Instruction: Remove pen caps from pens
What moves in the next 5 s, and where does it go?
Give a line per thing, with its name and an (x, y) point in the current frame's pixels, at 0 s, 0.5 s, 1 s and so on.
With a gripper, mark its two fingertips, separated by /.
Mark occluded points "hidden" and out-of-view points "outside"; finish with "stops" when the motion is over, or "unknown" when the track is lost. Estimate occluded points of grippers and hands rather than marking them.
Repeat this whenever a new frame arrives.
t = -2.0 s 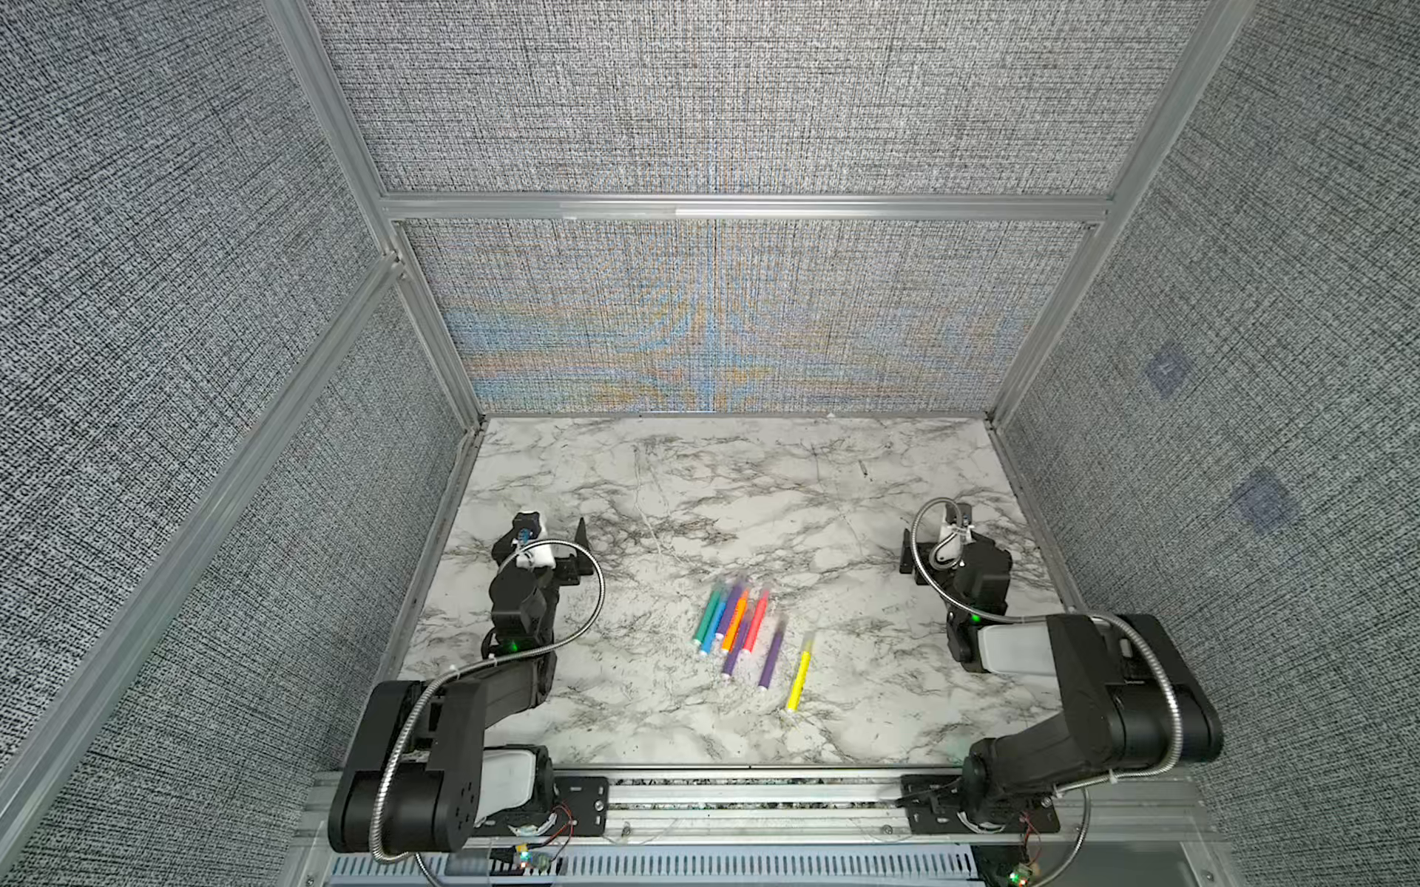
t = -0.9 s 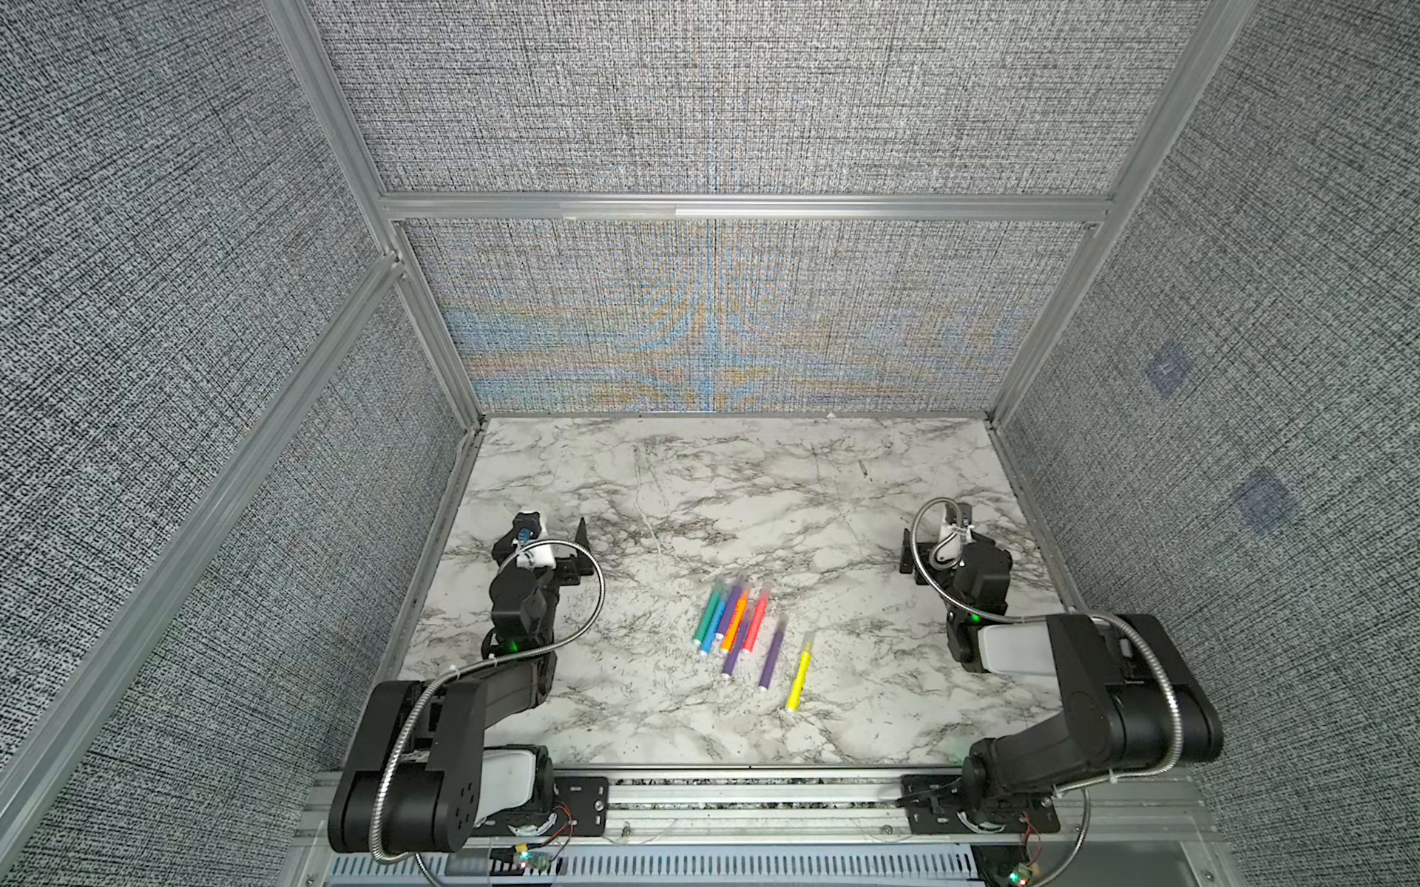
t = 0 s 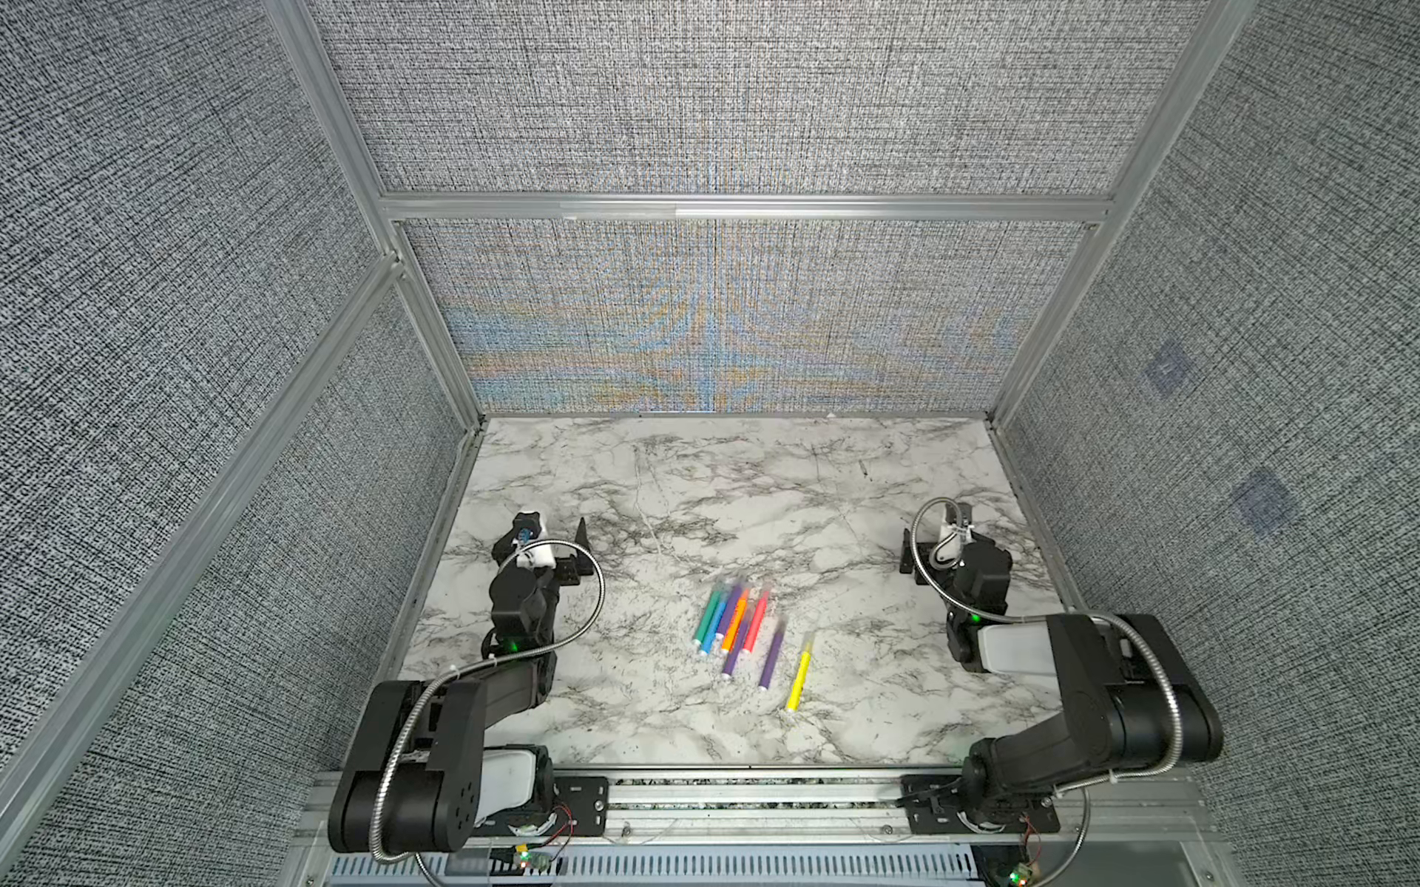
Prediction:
left gripper: (581, 517)/(512, 521) (578, 511)/(508, 516) (566, 490)/(493, 496) (584, 499)/(517, 499) (683, 588)/(643, 566) (766, 662)/(724, 638) (790, 676)/(747, 654) (805, 681)/(763, 662) (818, 685)/(777, 670) (814, 685)/(784, 676) (805, 682)/(792, 678)
right gripper: (905, 530)/(974, 528) (902, 525)/(968, 522) (888, 505)/(947, 503) (868, 509)/(920, 506) (837, 573)/(887, 565) (878, 584)/(930, 581) (883, 590)/(936, 587) (883, 594)/(936, 592) (884, 599)/(937, 596) stops

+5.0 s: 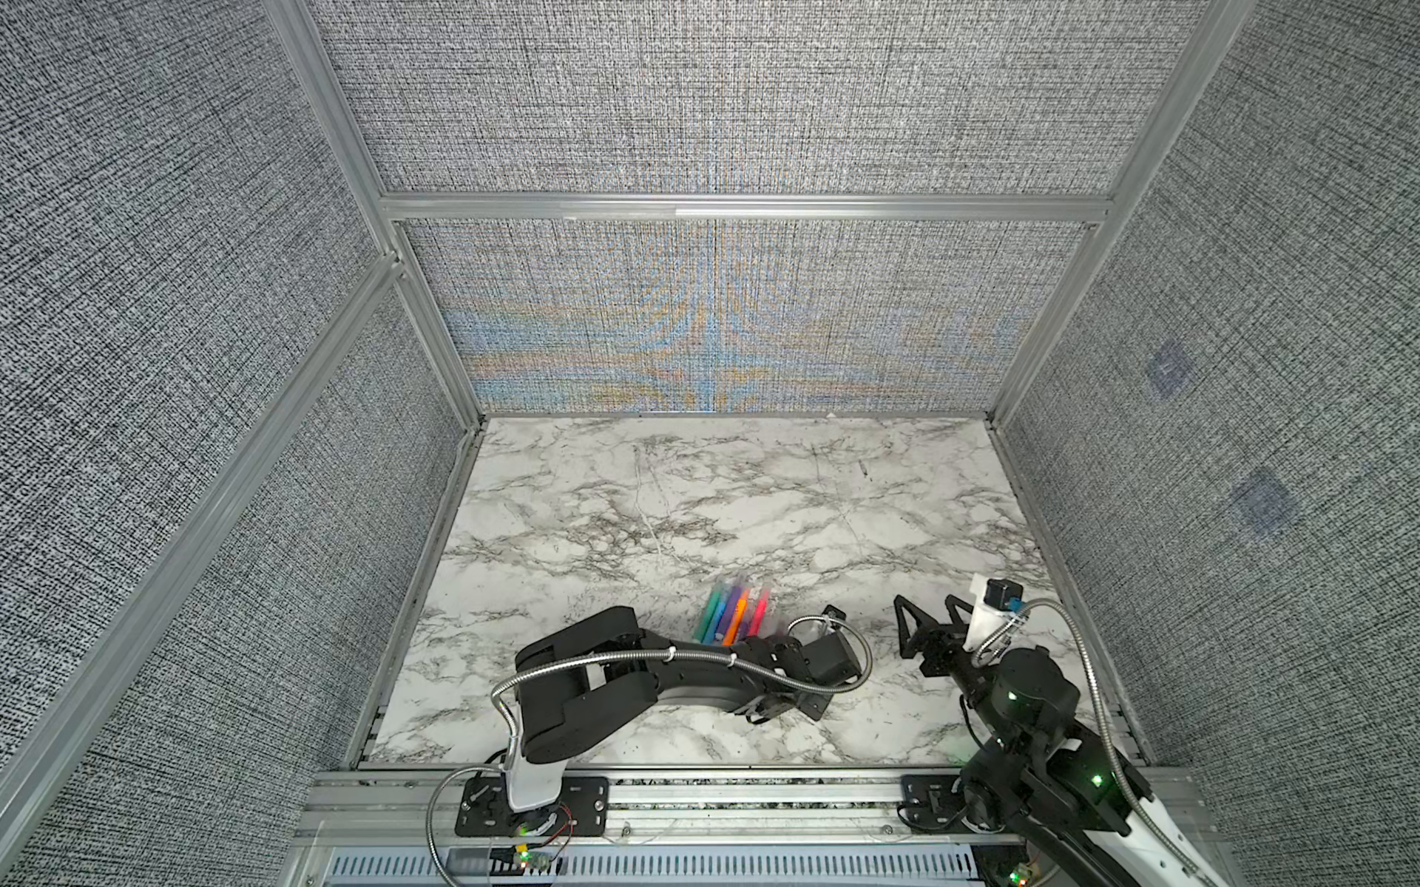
yellow pen: hidden (803, 661) (791, 659) (785, 659) (781, 659) (788, 661) (788, 661) (791, 655) (798, 651) (794, 657) (742, 605)
clear cap of yellow pen: hidden (823, 630) (811, 623) (792, 616) (785, 614) (792, 619) (792, 619) (797, 615) (802, 611) (822, 545) hidden
left gripper: (805, 683)/(792, 679) (804, 672)/(790, 666) (794, 668)/(781, 659) (792, 665)/(779, 659) (788, 661)/(774, 654) (794, 663)/(781, 656) (794, 663)/(781, 656) (800, 665)/(785, 658) (807, 661)/(792, 654) (801, 667)/(787, 660) (751, 619)/(737, 614)
right gripper: (896, 597)/(950, 594) (872, 606)/(920, 596) (827, 613)/(856, 597) (801, 616)/(814, 599) (801, 614)/(816, 592) (785, 616)/(796, 599) (785, 616)/(793, 604) (789, 615)/(796, 604) (795, 611)/(801, 600) (814, 547)/(822, 534) (854, 497)/(863, 486)

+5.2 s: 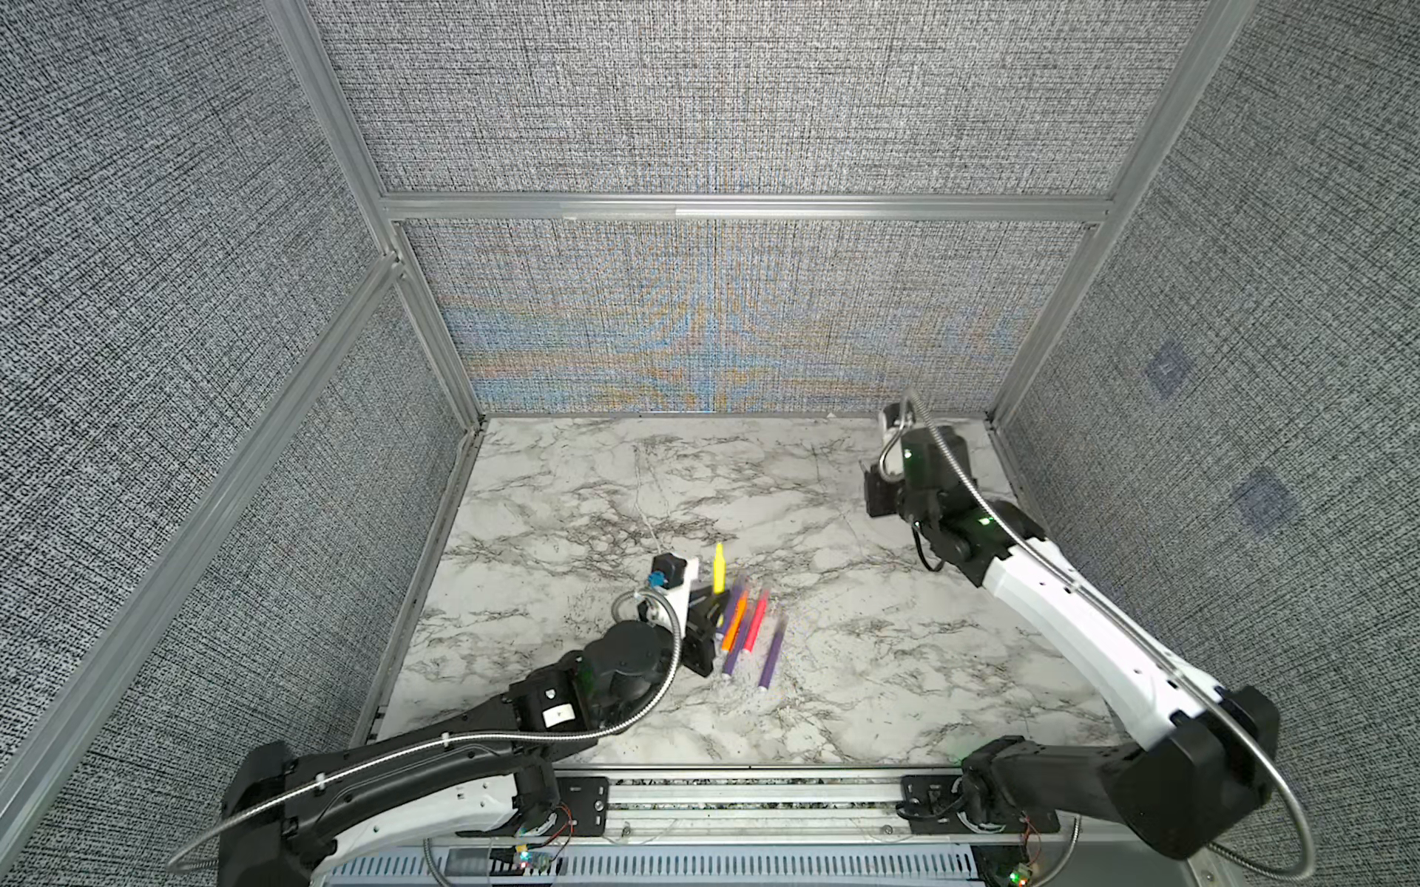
yellow pen: (717, 579) (610, 512) hidden (572, 517) hidden (578, 532) stops
left gripper: (728, 594)/(712, 590) (610, 522)/(597, 522) (576, 505)/(562, 505) (580, 521)/(566, 521) (582, 528)/(569, 527) (587, 533)/(568, 531) (595, 529)/(564, 527) (620, 531)/(582, 528) (713, 593)/(677, 585) (787, 644)/(753, 632) (784, 650)/(758, 640)
right gripper: (872, 481)/(881, 472) (903, 528)/(910, 521) (911, 528)/(918, 521) (908, 528)/(915, 521) (908, 529)/(920, 517) (905, 526)/(928, 510) (899, 518)/(927, 501) (886, 512)/(918, 497) stops

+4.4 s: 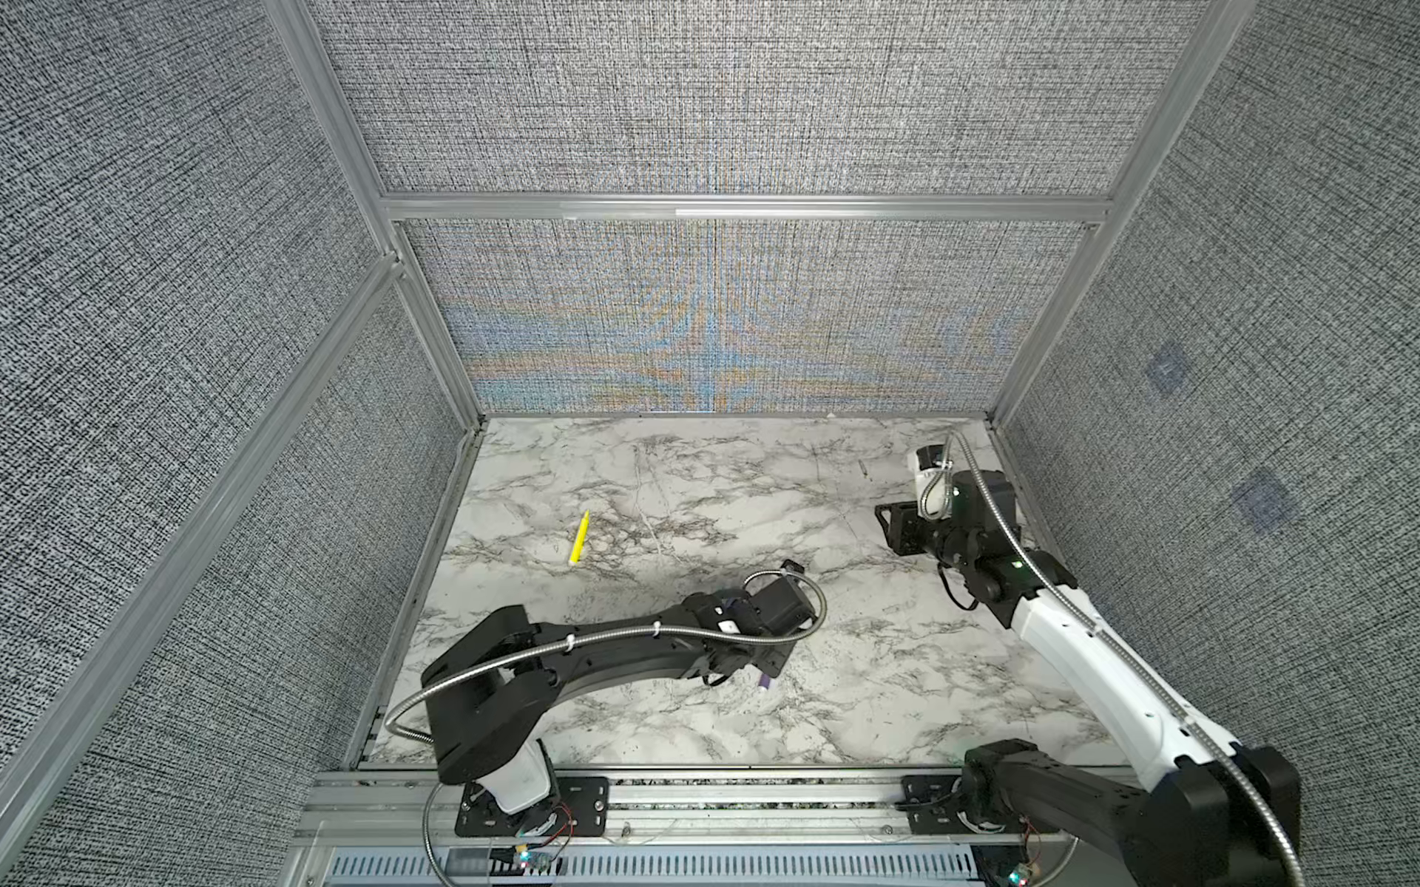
purple pen: (772, 656) hidden hidden hidden hidden (745, 641) (743, 643) (739, 639) (730, 639) (738, 630) (746, 621)
clear cap of purple pen: hidden hidden hidden hidden hidden (763, 603) (761, 601) (754, 597) (739, 597) (740, 585) (742, 573)
left gripper: (788, 643)/(752, 630) (785, 649)/(757, 639) (782, 655)/(761, 648) (779, 661)/(766, 656) (765, 654)/(751, 649) (752, 648)/(737, 641) (750, 650)/(737, 643) (748, 648)/(732, 641) (743, 648)/(725, 641) (752, 636)/(734, 630) (761, 624)/(743, 619)
right gripper: (874, 508)/(914, 497) (876, 507)/(916, 497) (877, 506)/(917, 497) (879, 506)/(919, 497) (828, 553)/(855, 540) (777, 601)/(792, 583) (743, 590)/(754, 577) (739, 590)/(748, 579) (723, 594)/(730, 583) (727, 583)/(734, 571) (731, 572)/(738, 559)

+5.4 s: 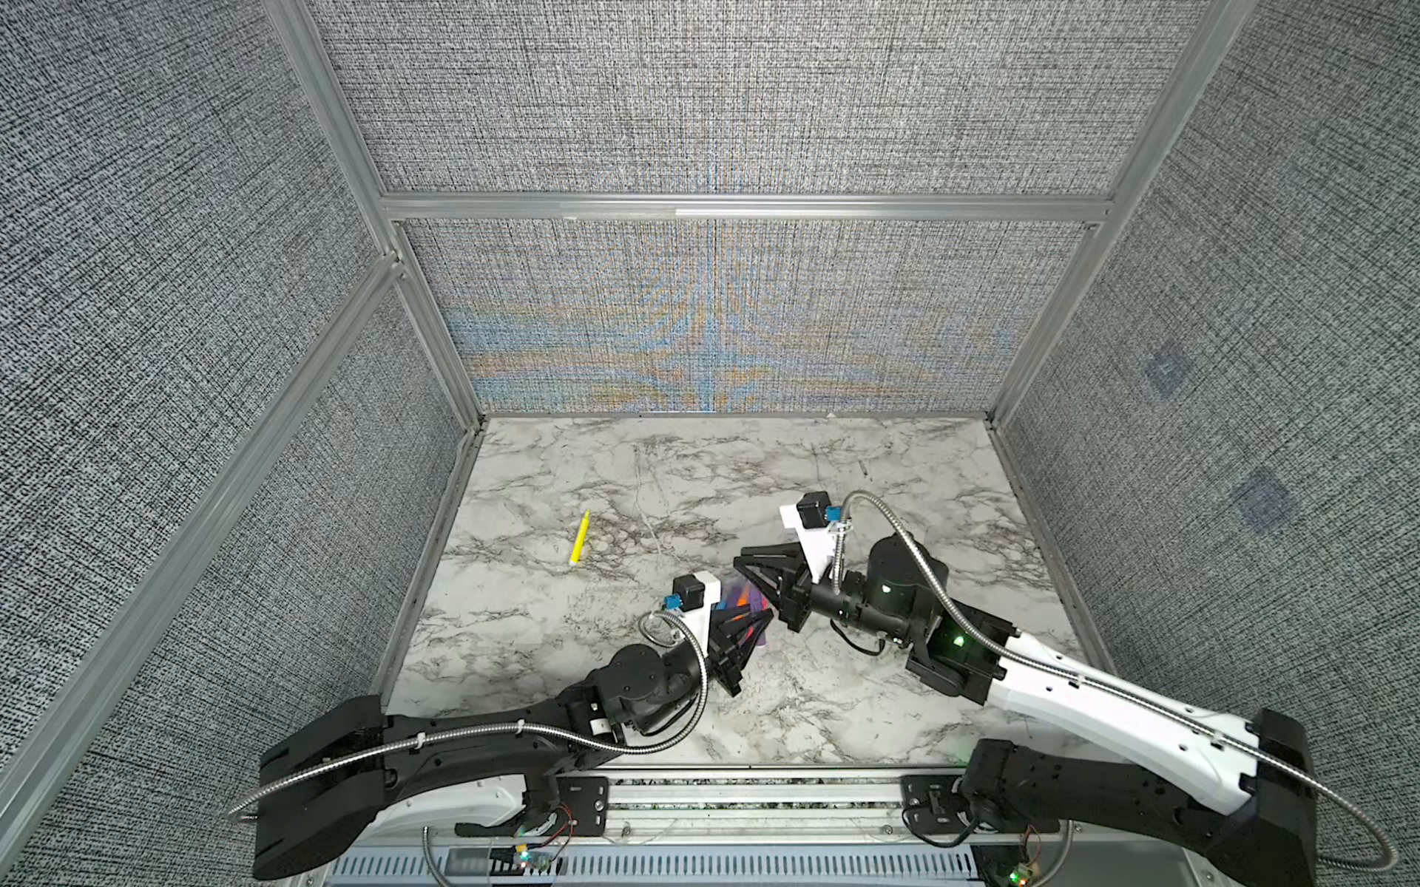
purple pen: (752, 614) hidden hidden hidden (606, 541) (599, 543) (583, 550) hidden hidden hidden hidden
left gripper: (768, 614)/(750, 610) (720, 572)/(704, 568) (672, 529)/(657, 527) (639, 523)/(625, 521) (616, 542)/(603, 540) (612, 542)/(594, 539) (614, 534)/(582, 530) (625, 534)/(588, 529) (645, 544)/(608, 537) (664, 555)/(629, 545) (711, 584)/(677, 571)
right gripper: (734, 563)/(741, 550) (808, 547)/(816, 536) (882, 530)/(891, 522) (910, 527)/(918, 520) (906, 532)/(914, 525) (907, 533)/(916, 526) (921, 535)/(930, 528) (913, 528)/(923, 521) (908, 532)/(923, 521) (903, 535)/(923, 521) (892, 527)/(919, 514)

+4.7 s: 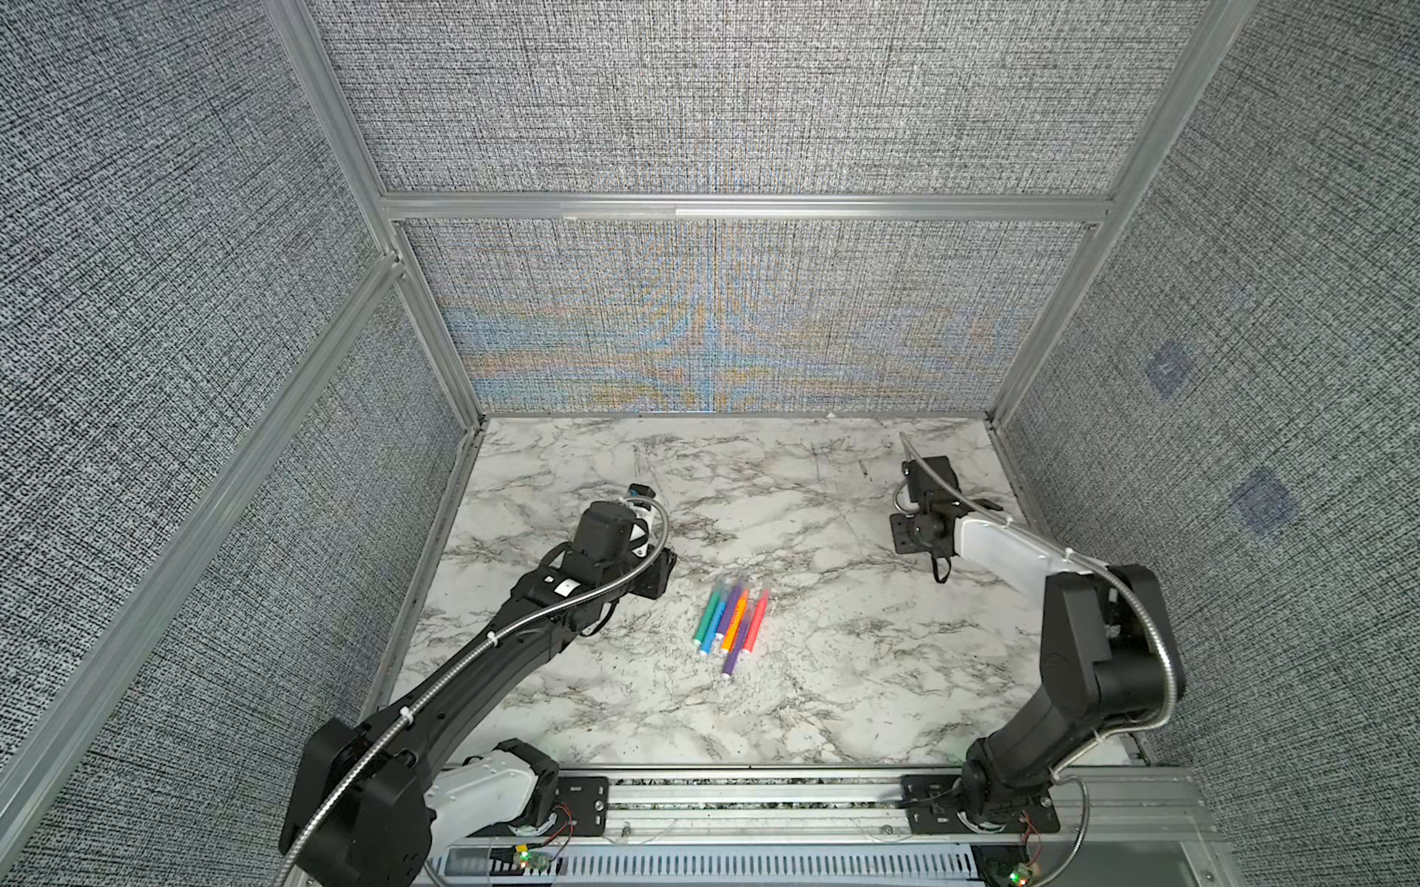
left gripper: (672, 559)/(637, 548) (737, 602)/(703, 587) (765, 622)/(734, 608) (769, 628)/(741, 616) (767, 628)/(748, 620) stops
right gripper: (901, 537)/(923, 521) (887, 521)/(917, 508) (879, 514)/(913, 503) (875, 513)/(910, 502) (876, 511)/(911, 499) (878, 510)/(914, 499) (854, 554)/(891, 547) (812, 568)/(836, 558) (773, 568)/(783, 555) (754, 563)/(763, 552) (754, 564)/(763, 552)

